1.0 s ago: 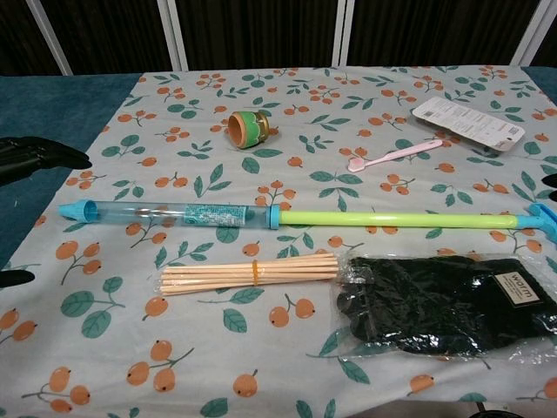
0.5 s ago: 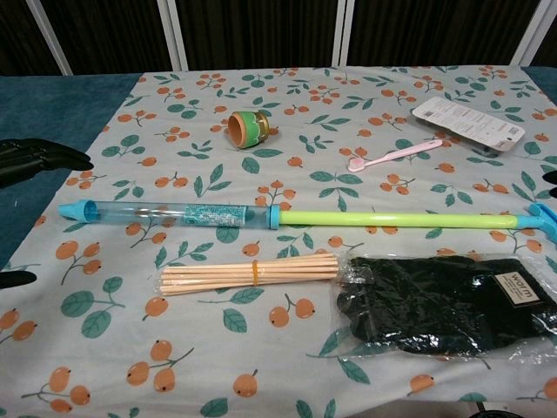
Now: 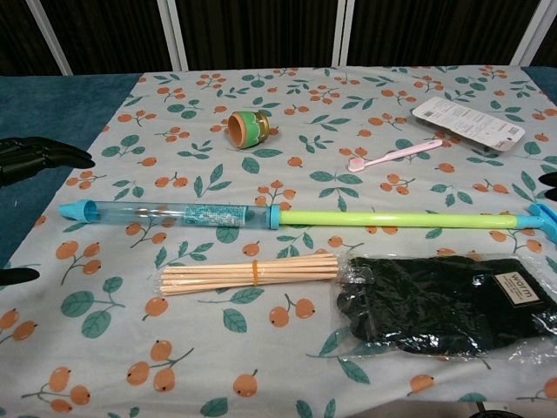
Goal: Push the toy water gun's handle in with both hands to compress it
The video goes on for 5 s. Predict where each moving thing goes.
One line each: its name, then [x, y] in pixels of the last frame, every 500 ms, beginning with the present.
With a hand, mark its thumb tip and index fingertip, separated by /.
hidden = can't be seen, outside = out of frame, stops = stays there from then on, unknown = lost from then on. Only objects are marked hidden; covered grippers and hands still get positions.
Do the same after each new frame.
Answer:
blue and green toy water gun: [306, 218] [306, 218] [306, 218] [306, 218] [306, 218] [306, 222] [309, 219] [313, 214] [304, 206] [286, 192] [282, 193]
left robot hand: [38, 274]/[94, 165] [52, 250]/[104, 145] [76, 236]/[120, 169] [93, 231]/[122, 188] [91, 226]/[112, 193] [97, 220]/[111, 201] [97, 212]/[111, 193] [99, 204]/[113, 185] [91, 192]/[104, 173] [71, 180]/[85, 160] [65, 182]/[79, 162]
right robot hand: [555, 273]/[540, 179] [555, 270]/[541, 174] [555, 266]/[542, 170] [555, 262]/[543, 166] [555, 260]/[545, 165] [555, 259]/[547, 163] [555, 259]/[523, 175] [479, 233]/[433, 153] [466, 223]/[437, 172] [478, 225]/[460, 192] [488, 216]/[474, 187]

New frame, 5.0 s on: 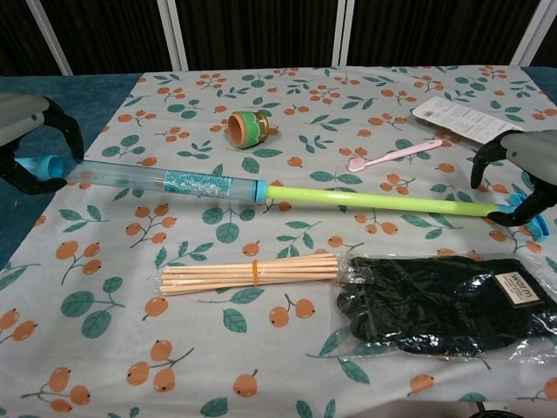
blue and green toy water gun: [282, 193] [280, 192] [280, 191] [280, 191] [276, 186] [275, 182] [275, 181] [277, 183] [283, 187] [289, 191] [294, 206]
left robot hand: [65, 182]/[79, 162] [64, 180]/[77, 160] [65, 179]/[78, 159] [65, 180]/[78, 159] [63, 178]/[76, 158] [71, 179]/[84, 158] [90, 182]/[102, 162] [117, 184]/[128, 164] [141, 190]/[152, 169] [156, 195]/[168, 174] [160, 210]/[181, 160]
right robot hand: [488, 216]/[474, 187] [487, 219]/[477, 195] [484, 220]/[477, 202] [483, 216]/[479, 203] [479, 211]/[475, 198] [463, 204]/[460, 190] [442, 201]/[440, 187] [416, 203]/[413, 188] [398, 205]/[394, 190] [391, 206]/[387, 191] [400, 221]/[378, 174]

